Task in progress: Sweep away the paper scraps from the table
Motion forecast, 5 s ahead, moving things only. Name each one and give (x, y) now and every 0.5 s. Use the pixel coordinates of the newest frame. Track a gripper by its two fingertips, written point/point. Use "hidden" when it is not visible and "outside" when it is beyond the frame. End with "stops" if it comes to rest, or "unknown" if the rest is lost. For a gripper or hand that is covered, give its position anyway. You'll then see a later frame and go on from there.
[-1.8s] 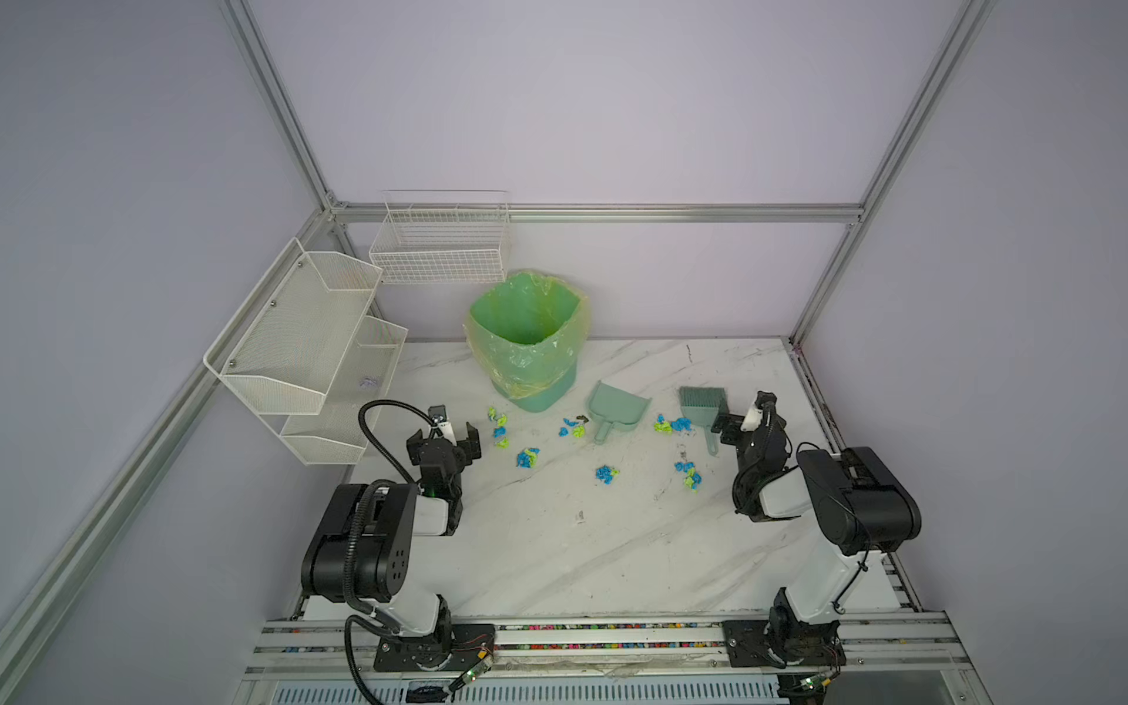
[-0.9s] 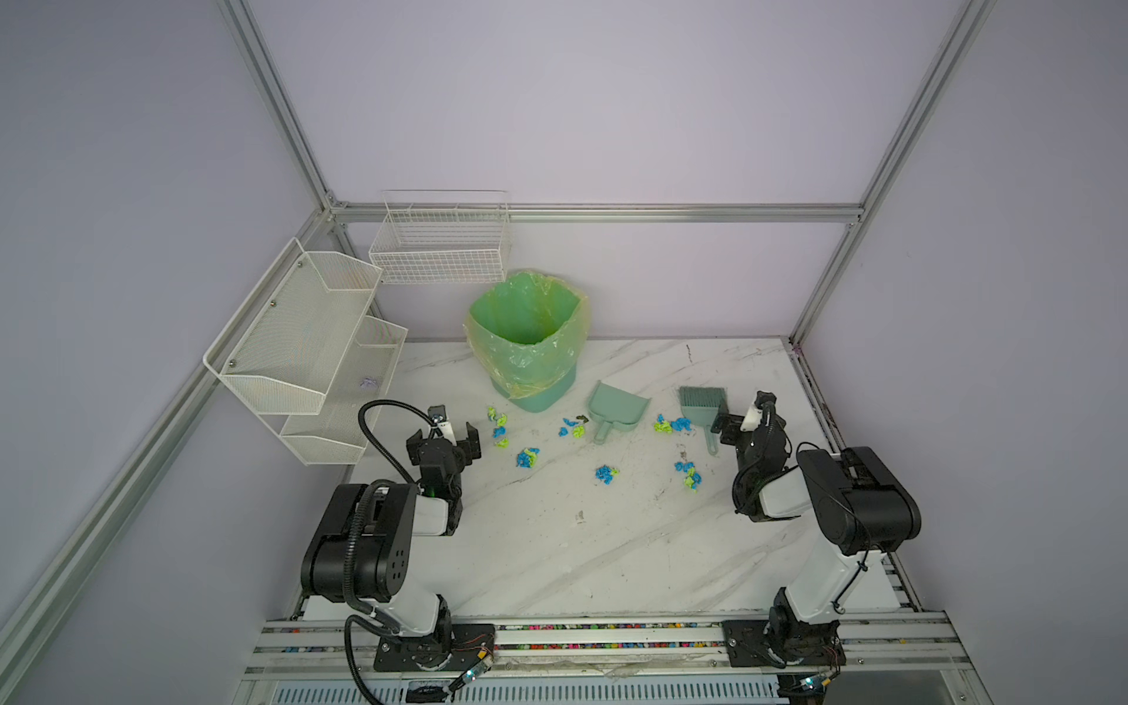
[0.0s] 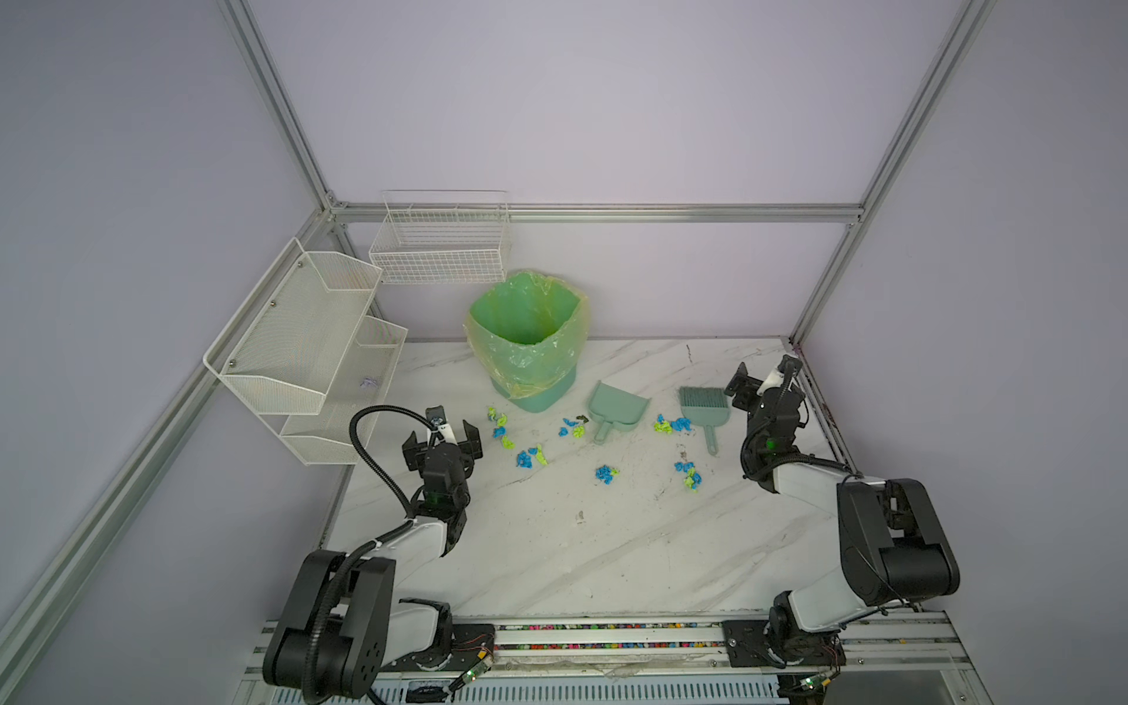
green hand brush: (705, 412) (705, 412) (705, 412) (705, 412) (705, 412) (705, 412) (705, 412) (706, 412) (706, 412) (690, 410) (673, 407)
robot's left gripper: (416, 432)/(461, 423) (474, 367)/(523, 359) (625, 363)/(669, 369) (662, 382)/(702, 389) (672, 391)/(708, 395) (672, 398)/(699, 396) (677, 396)/(696, 394) (681, 394)/(692, 393) (688, 391)/(688, 391) (665, 388)/(666, 388) (648, 388)/(648, 388)
robot's right gripper: (741, 364)/(784, 379) (727, 358)/(766, 374) (730, 357)/(764, 377) (734, 361)/(766, 383) stops

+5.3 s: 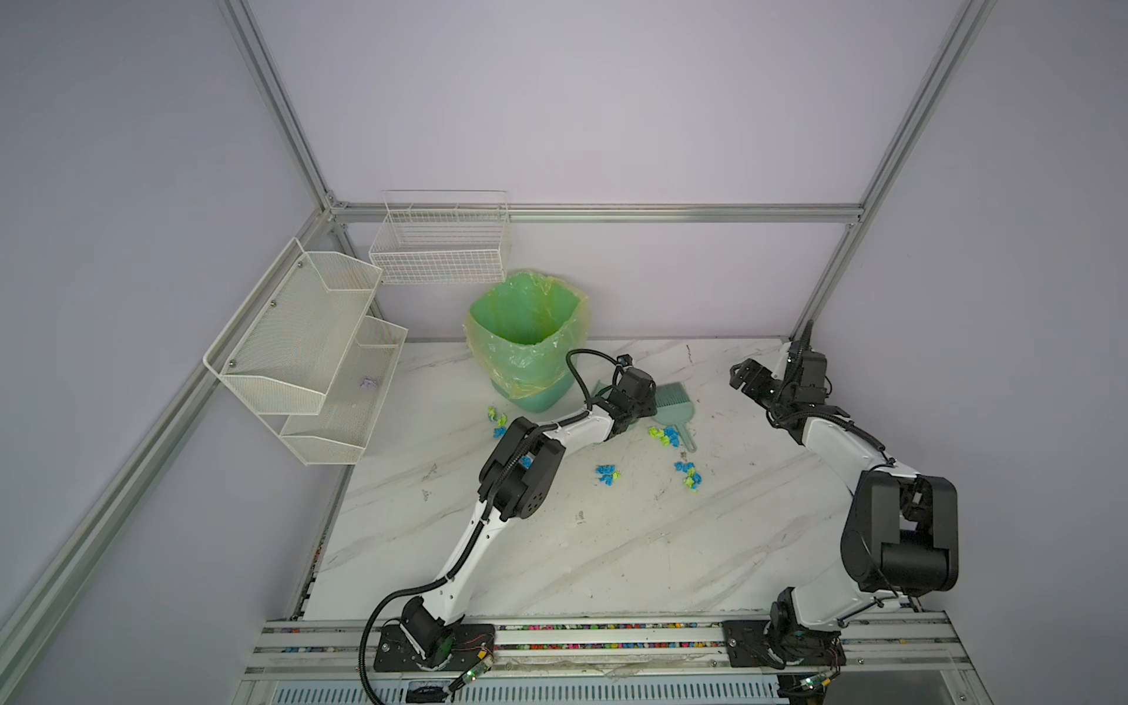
green hand brush: (671, 409) (671, 409) (673, 409) (674, 409) (675, 408) (674, 403) (663, 388) (662, 378) (665, 368) (671, 342) (671, 337)
robot's left gripper: (638, 397)/(649, 396) (625, 398)/(654, 393) (635, 398)/(658, 393) (643, 395)/(657, 391) (649, 394)/(653, 392) (652, 386)/(652, 386) (657, 367)/(658, 367) (660, 356)/(661, 356) (660, 346)/(660, 346) (663, 317)/(663, 317) (664, 314)/(664, 314)
robot's right gripper: (732, 368)/(761, 389) (731, 370)/(759, 391) (731, 371)/(759, 391) (730, 371)/(759, 391) (730, 371)/(759, 391) (729, 372)/(758, 392) (729, 368)/(755, 389) (719, 380)/(739, 403) (713, 387)/(722, 413) (710, 389)/(707, 415) (694, 398)/(682, 421)

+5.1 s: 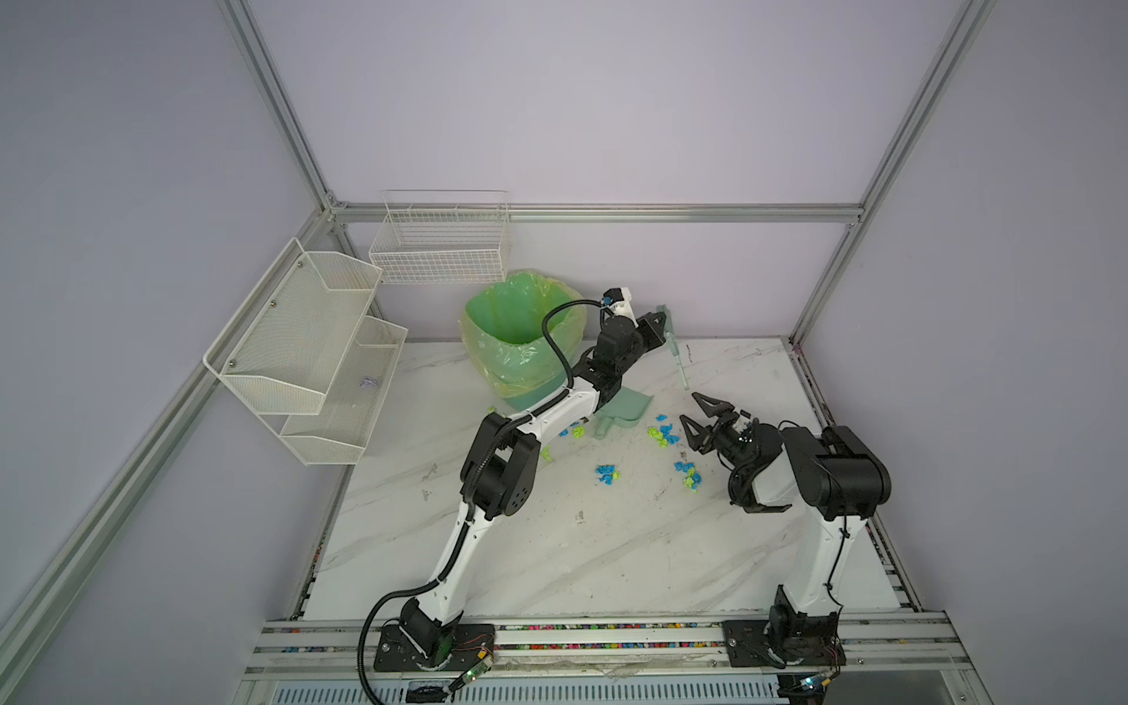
robot's left gripper: (664, 313)/(664, 313) (664, 311)/(664, 310) (666, 311)/(666, 311) (661, 319)/(662, 319) (645, 335)/(673, 320) (651, 346)/(679, 331) (654, 360)/(682, 345) (662, 368)/(684, 354) (671, 357)/(682, 349) stops
robot's right gripper: (694, 395)/(682, 418) (699, 373)/(685, 392) (694, 362)/(680, 378) (692, 363)/(688, 367) (694, 375)/(692, 378) (701, 365)/(699, 367) (706, 358)/(704, 360) (702, 366)/(700, 368) (702, 372)/(700, 374) (698, 376)/(696, 379) (724, 378)/(713, 395)

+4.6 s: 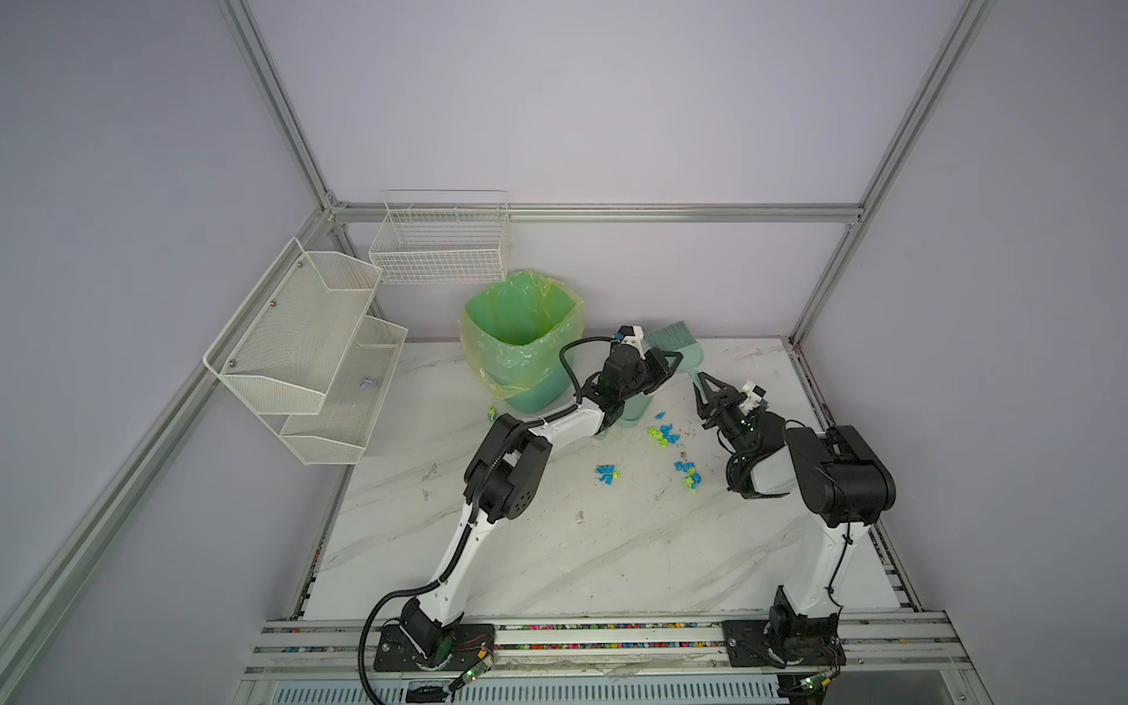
green hand brush: (675, 351) (673, 350) (671, 348) (672, 346) (673, 344) (674, 343) (682, 330) (699, 323) (721, 343) (752, 358) (751, 366)
robot's left gripper: (679, 356)/(680, 355) (672, 352)/(674, 351) (674, 353)/(675, 352) (676, 352)/(677, 351) (677, 351)/(678, 350) (678, 349)/(679, 348) (671, 356)/(688, 338) (659, 375)/(683, 358) (607, 416)/(645, 414) (567, 416)/(602, 423) (576, 421)/(601, 427)
robot's right gripper: (700, 374)/(694, 382) (718, 382)/(708, 397) (709, 382)/(702, 395) (703, 381)/(698, 391) (701, 382)/(697, 388) (700, 380)/(699, 382) (709, 368)/(707, 370) (732, 352)/(732, 354) (740, 372)/(742, 375) (771, 384)/(774, 386) (767, 394)/(770, 396)

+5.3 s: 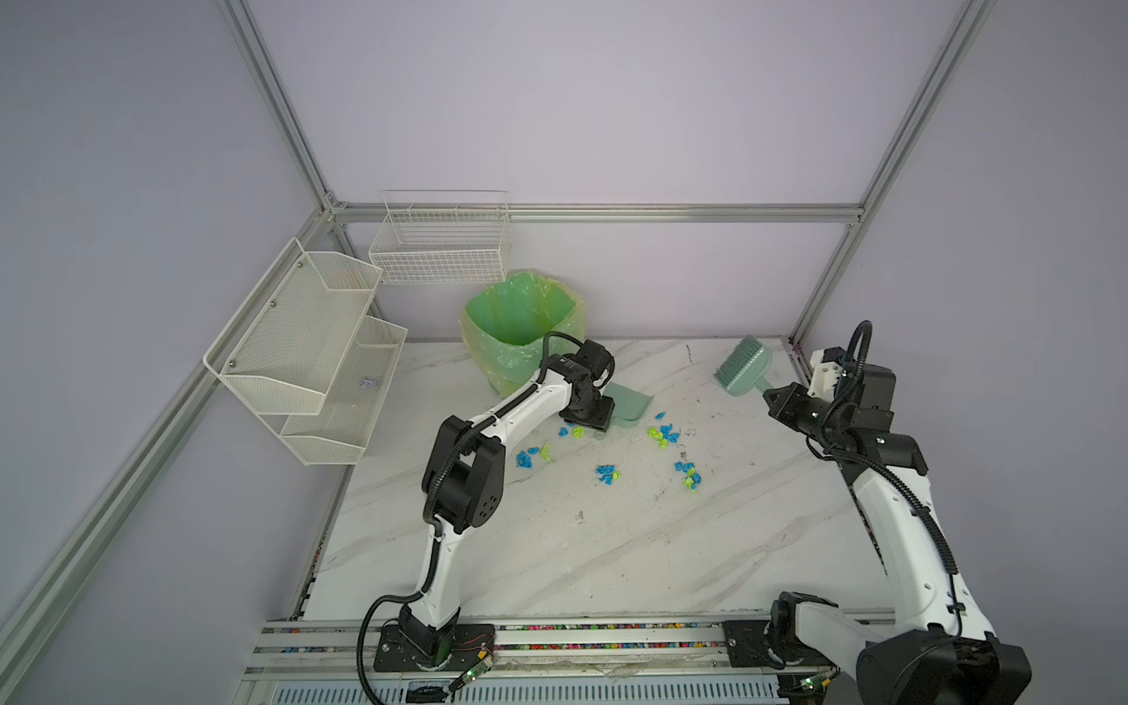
green hand brush: (747, 370) (747, 369) (747, 368) (747, 368) (747, 368) (747, 368) (747, 370) (747, 372) (749, 380) (729, 388) (719, 396)
robot's left gripper: (587, 420)/(608, 425) (586, 428)/(602, 433) (590, 428)/(603, 432) (592, 434)/(601, 437) (595, 434)/(602, 436) (599, 434)/(600, 434) (603, 434)/(603, 434) (608, 438)/(608, 438) (608, 428)/(609, 429) (605, 437)/(605, 437) (594, 445)/(595, 445)
robot's right gripper: (766, 394)/(769, 396) (765, 394)/(769, 396) (765, 393)/(769, 395) (765, 393)/(769, 395) (765, 393)/(769, 395) (765, 393)/(769, 395) (767, 390)/(771, 392) (766, 394)/(770, 396) (769, 399)/(772, 401) (745, 404)/(749, 406) (740, 415)/(745, 416)

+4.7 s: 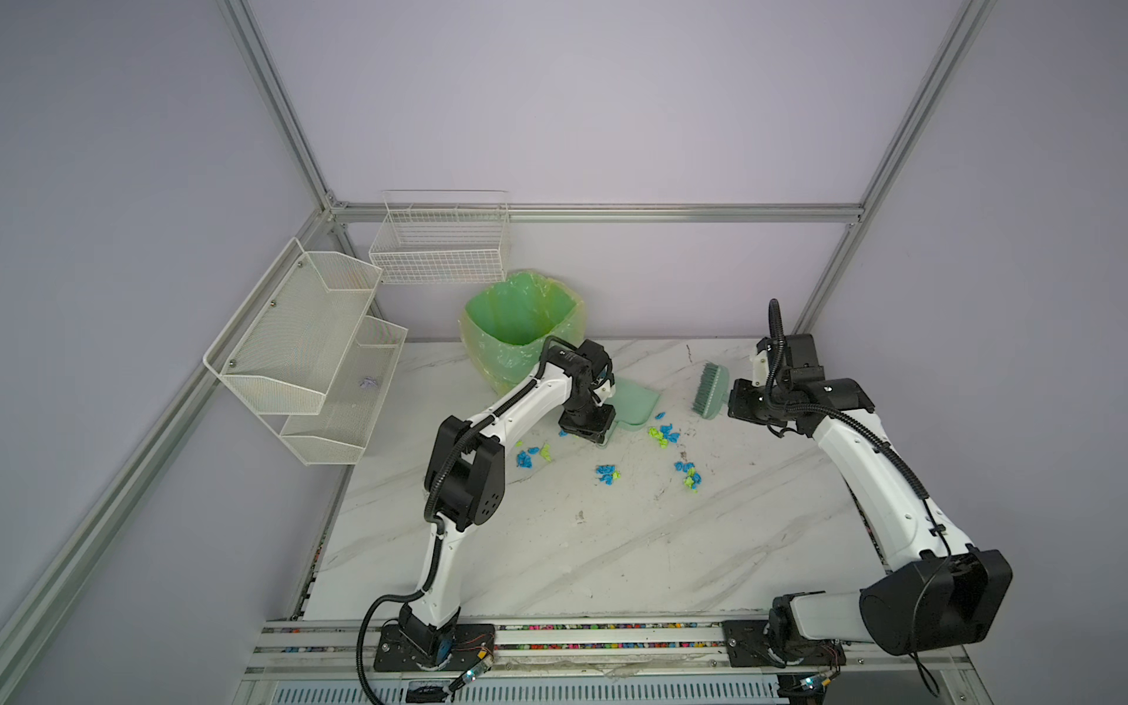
green hand brush: (716, 391) (721, 398) (686, 397) (663, 407) (640, 416) (641, 423) (636, 432) (624, 448) (609, 458) (607, 442) (598, 448)
green dustpan: (628, 404) (613, 421) (589, 451) (583, 502) (582, 502) (582, 513) (586, 510) (589, 506) (591, 503) (591, 501) (586, 496)
blue and green paper scraps: (606, 474) (606, 474) (606, 474) (606, 474) (606, 474) (606, 474) (606, 474) (602, 480) (592, 492) (584, 499) (581, 498)
robot's left gripper: (601, 440)/(602, 441) (583, 460)/(584, 460) (556, 494)/(556, 494) (550, 542)/(550, 542) (551, 543)/(551, 544) (548, 552)/(549, 552) (553, 549)/(554, 549) (555, 548)/(555, 548) (557, 545)/(558, 545) (558, 541)/(558, 541) (555, 536)/(555, 537)
robot's right gripper: (732, 404)/(736, 405) (732, 410)/(737, 411) (699, 408)/(704, 408) (678, 418)/(683, 417) (657, 426)/(661, 426) (657, 434)/(662, 433) (656, 442)/(661, 441) (641, 455)/(645, 454) (628, 478)/(632, 477) (631, 451)/(635, 449) (616, 453)/(620, 451)

